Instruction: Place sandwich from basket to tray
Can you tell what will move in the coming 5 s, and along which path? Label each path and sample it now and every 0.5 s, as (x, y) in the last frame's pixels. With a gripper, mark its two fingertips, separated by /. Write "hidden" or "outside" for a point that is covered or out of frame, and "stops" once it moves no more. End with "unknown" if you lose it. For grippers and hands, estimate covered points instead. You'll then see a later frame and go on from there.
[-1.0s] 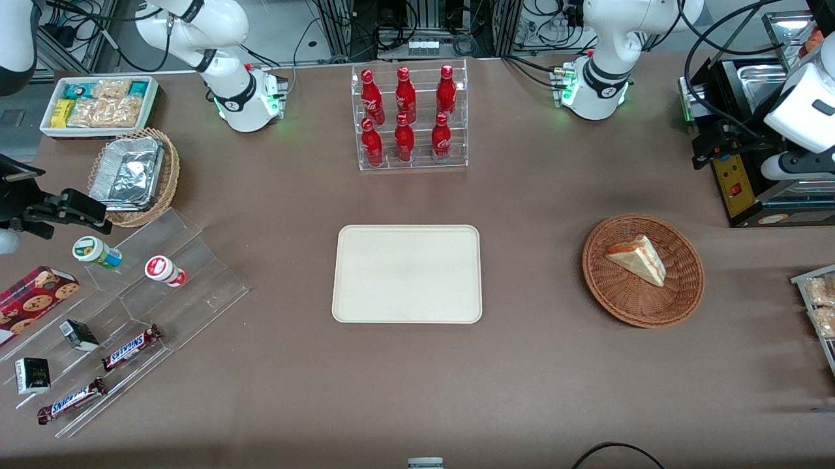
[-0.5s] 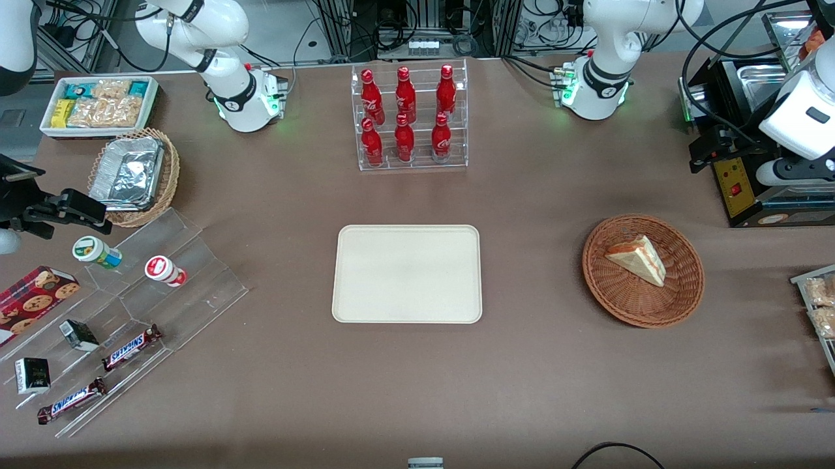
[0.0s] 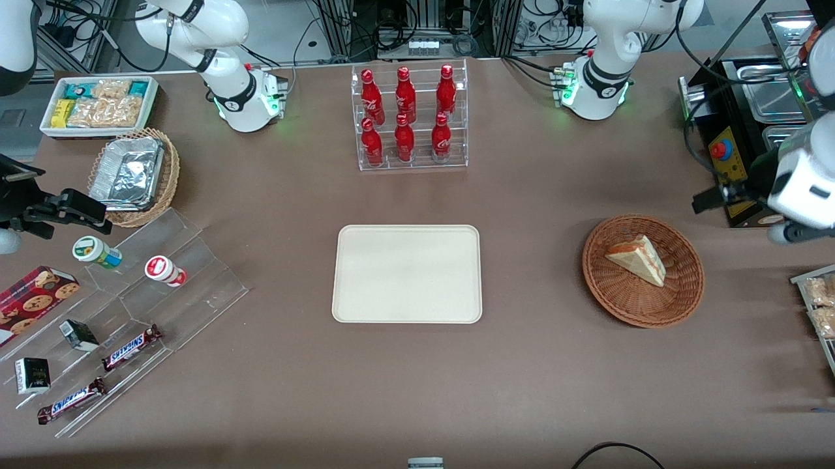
triangular sandwich: (638, 259) (638, 259) (638, 259) (638, 259) (638, 259) (638, 259) (620, 261) (560, 267) (479, 275) (453, 277) (447, 275)
gripper: (697, 207)/(745, 195) (680, 245)/(714, 219) (658, 265)/(674, 233) (650, 264)/(662, 233) (641, 269)/(654, 239) (634, 263)/(641, 248) (632, 260)/(636, 253) (565, 261)/(571, 257) (472, 261)/(479, 260) (454, 263)/(461, 263) (446, 264)/(453, 264)

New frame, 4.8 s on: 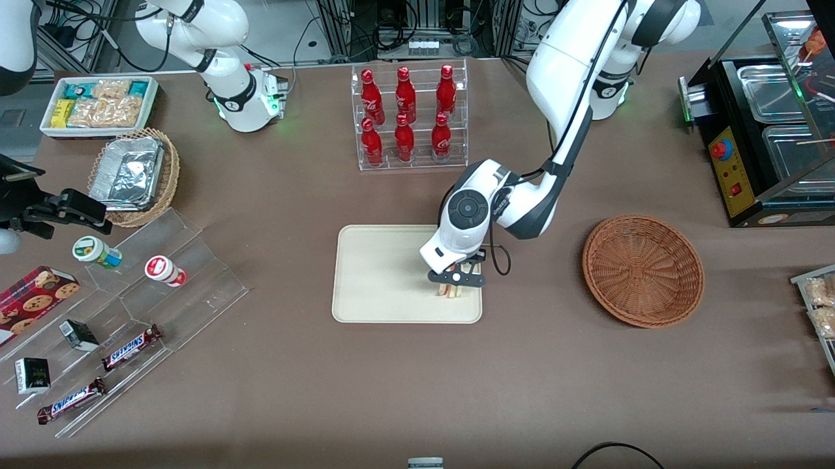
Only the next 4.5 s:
gripper: (452, 263)/(458, 263) (442, 265)/(448, 266) (439, 267)/(450, 268) (424, 270)/(457, 271) (478, 284)/(517, 278) (597, 268)/(641, 259) (655, 219)/(704, 212) (686, 171)/(740, 165) (687, 165)/(742, 160) (692, 173)/(746, 168)

